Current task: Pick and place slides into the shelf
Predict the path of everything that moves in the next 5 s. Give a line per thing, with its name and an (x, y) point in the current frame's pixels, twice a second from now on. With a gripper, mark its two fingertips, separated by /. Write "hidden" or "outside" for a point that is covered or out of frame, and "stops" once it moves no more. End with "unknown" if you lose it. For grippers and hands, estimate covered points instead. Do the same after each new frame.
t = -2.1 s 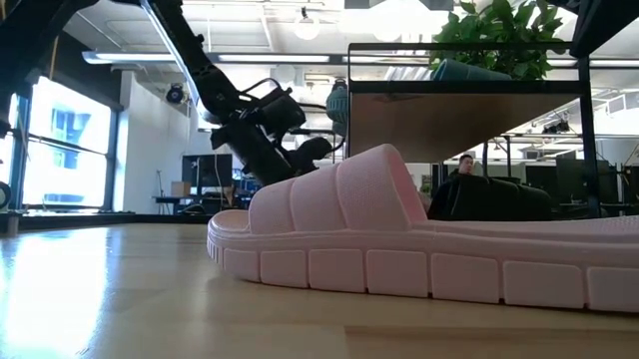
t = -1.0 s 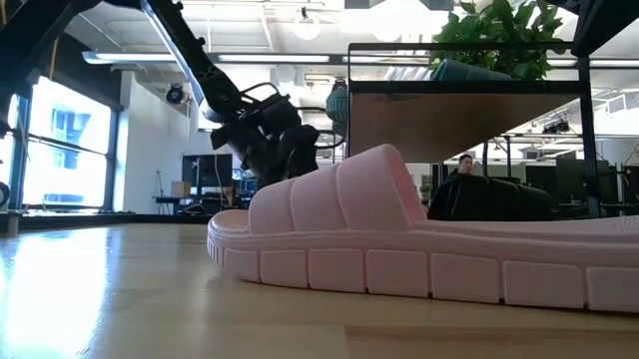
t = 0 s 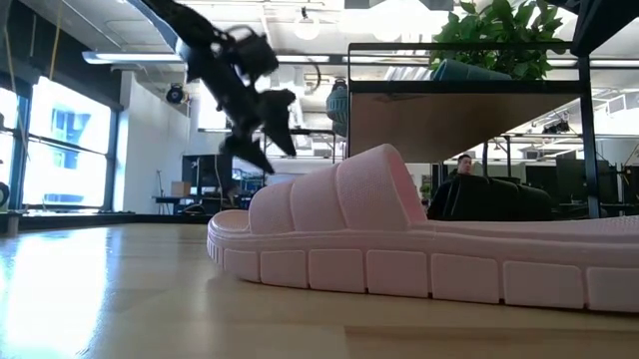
pink slide sandal: (439, 239) (439, 239) (439, 239) (439, 239) (439, 239) (439, 239) (439, 239) (439, 239) (441, 240) (442, 240) (444, 221)
robot's left gripper: (275, 174)/(296, 159) (309, 80)/(323, 53) outside (201, 16)/outside (162, 144)/(189, 78) (202, 200)/(227, 153) (208, 220)/(236, 169) (227, 260)/(261, 202) (241, 258)/(268, 218) (261, 241)/(262, 239) (258, 209)/(259, 206)
robot's right gripper: (585, 66)/(585, 66) (585, 66)/(585, 66) (594, 66)/(594, 66) (602, 66)/(602, 66) (600, 61)/(600, 61) (600, 60)/(600, 60) (603, 59)/(603, 59) (607, 58)/(607, 58) (610, 57)/(610, 57) (607, 58)/(607, 58) (607, 65)/(607, 65)

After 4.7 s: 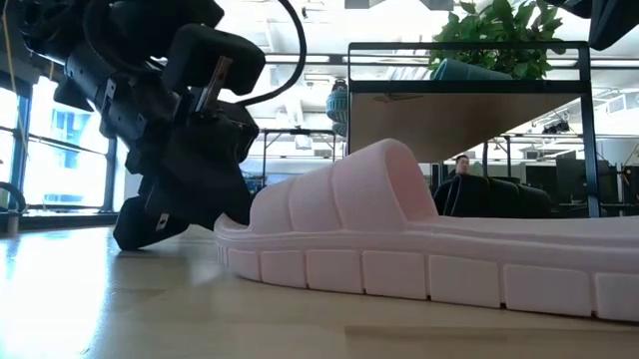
pink slide sandal: (442, 240) (429, 173) (369, 5) hidden hidden hidden hidden (330, 5) (327, 10) (326, 16) (326, 17)
robot's left gripper: (258, 242)/(262, 236) (255, 169)/(255, 167) outside outside outside outside outside outside outside outside outside
robot's right gripper: (607, 58)/(607, 58) (602, 61)/(602, 61) (601, 39)/(601, 39) outside outside outside outside outside/(351, 7) outside (330, 2)/(330, 12) (354, 9)/(354, 12)

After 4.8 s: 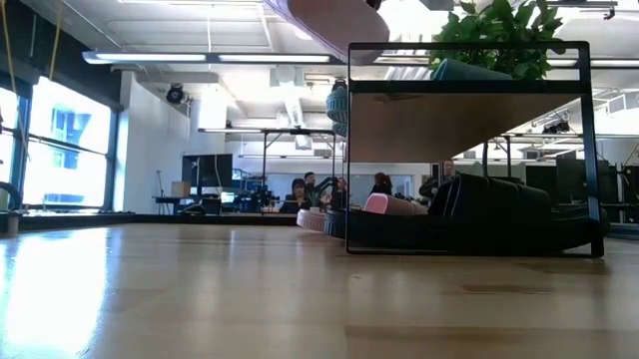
robot's right gripper: (334, 10)/(334, 14) outside outside outside outside outside outside outside outside stops

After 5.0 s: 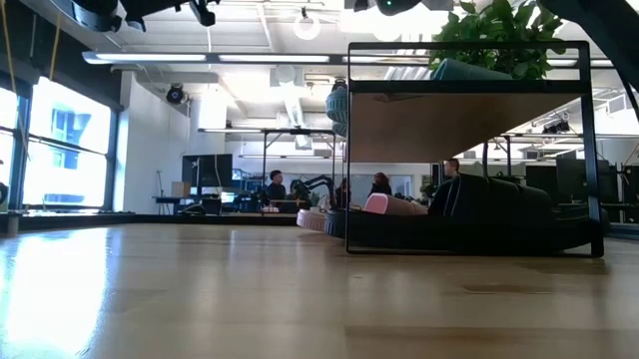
pink slide sandal: hidden hidden hidden hidden (262, 80) (246, 153) (260, 188) (274, 198) (284, 199) (293, 199) (310, 202)
robot's left gripper: outside outside outside (238, 2)/(239, 0) (214, 69)/(216, 68) (196, 124)/(197, 122) (208, 163)/(211, 161) (223, 182)/(225, 180) (231, 189)/(234, 187) (243, 188)/(245, 185) (259, 195)/(261, 193)
robot's right gripper: outside outside outside (313, 9)/(312, 22) outside outside outside (458, 9)/(463, 16) (537, 74)/(537, 74) (561, 175)/(561, 175) (557, 198)/(557, 198)

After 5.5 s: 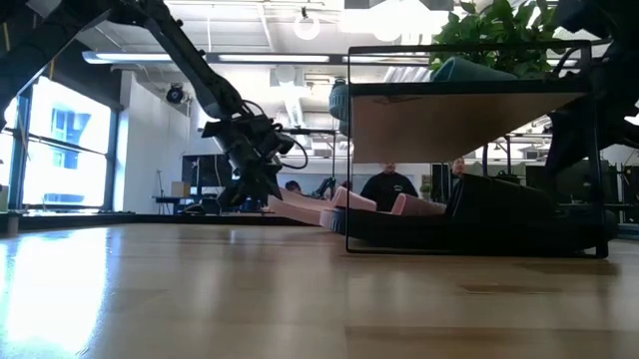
pink slide sandal: (330, 208) (330, 208) (330, 208) (330, 208) (336, 207) (345, 204) (355, 202) (358, 204) (358, 208) stops
pink slide sandal: (397, 214) (397, 214) (397, 214) (397, 214) (400, 214) (404, 214) (408, 214) stops
robot's left gripper: (279, 204)/(281, 202) (278, 206)/(280, 203) (278, 206)/(280, 203) (278, 206)/(280, 203) (284, 205)/(286, 203) (296, 202)/(298, 199) (305, 199)/(307, 197) (305, 204)/(312, 194) (301, 211)/(315, 200) (298, 210)/(310, 198) (257, 211)/(258, 205)
robot's right gripper: (548, 184)/(548, 184) (553, 162)/(553, 162) (591, 178)/(591, 178) (595, 227)/(595, 227) (581, 241)/(581, 241) (580, 240)/(580, 240) (579, 240)/(579, 240) stops

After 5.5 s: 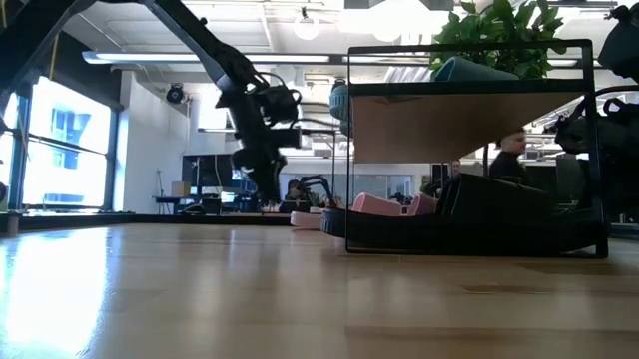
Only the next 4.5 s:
pink slide sandal: (355, 213) (355, 213) (355, 213) (355, 213) (367, 213) (377, 213) (380, 213) stops
robot's left gripper: (276, 204)/(276, 204) (271, 175)/(271, 175) (276, 193)/(276, 193) (285, 216)/(285, 216) (300, 222)/(300, 222) (318, 214)/(318, 214) (326, 208)/(326, 208) (334, 194)/(334, 194) (333, 152)/(333, 152) (302, 157)/(302, 157)
robot's right gripper: (579, 239)/(579, 239) (583, 241)/(583, 241) (586, 242)/(586, 242) (585, 242)/(585, 242) (583, 241)/(583, 241) (582, 240)/(582, 240) (581, 240)/(581, 240) (580, 239)/(580, 239) (579, 236)/(579, 236) (565, 187)/(565, 187)

